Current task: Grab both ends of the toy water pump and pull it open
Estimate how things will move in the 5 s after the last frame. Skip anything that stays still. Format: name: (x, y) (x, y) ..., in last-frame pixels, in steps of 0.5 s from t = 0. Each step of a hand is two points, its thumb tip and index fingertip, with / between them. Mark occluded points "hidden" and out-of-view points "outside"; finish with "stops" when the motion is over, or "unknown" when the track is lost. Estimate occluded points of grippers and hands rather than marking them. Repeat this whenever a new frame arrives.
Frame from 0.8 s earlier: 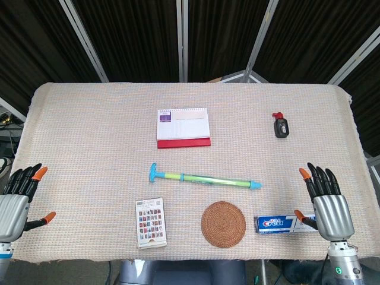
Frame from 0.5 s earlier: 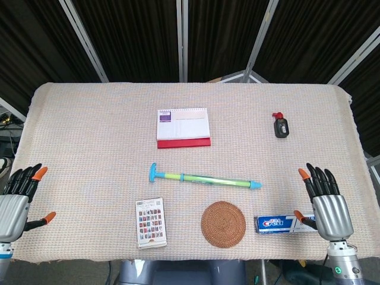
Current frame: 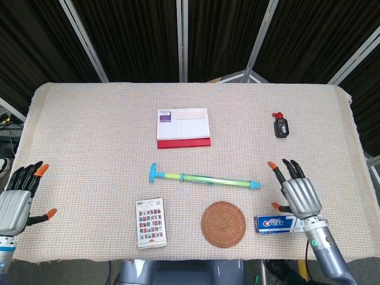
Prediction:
left robot hand: (56, 210)/(47, 165) (58, 208)/(52, 164) (59, 208)/(53, 165) (59, 208)/(54, 166) (62, 207)/(57, 165) (89, 191)/(93, 161) (134, 186)/(138, 169) (150, 190)/(154, 177) (157, 192)/(161, 182) (156, 192)/(159, 183) (154, 190)/(156, 182)
right robot hand: (273, 204)/(269, 163) (235, 197)/(230, 169) (232, 193)/(228, 170) (232, 190)/(229, 174) (232, 187)/(230, 177) (232, 186)/(229, 176) (230, 185)/(227, 175) stops

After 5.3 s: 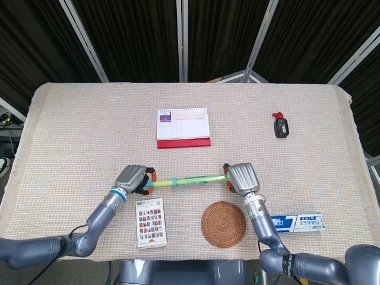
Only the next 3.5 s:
green and blue toy water pump: (197, 180) (195, 177) (193, 174) (192, 172) (192, 169) (192, 168) (188, 169) (188, 170)
left robot hand: (153, 189)/(154, 180) (144, 184)/(145, 176) (132, 181)/(133, 174) (123, 179)/(123, 172) (116, 177)/(116, 171) (111, 177)/(112, 166) (112, 182)/(113, 148) (100, 178)/(98, 138)
right robot hand: (227, 183)/(225, 173) (230, 180)/(229, 170) (236, 177)/(235, 167) (242, 173)/(242, 164) (249, 169)/(249, 160) (255, 169)/(254, 155) (254, 175)/(252, 142) (266, 177)/(268, 137)

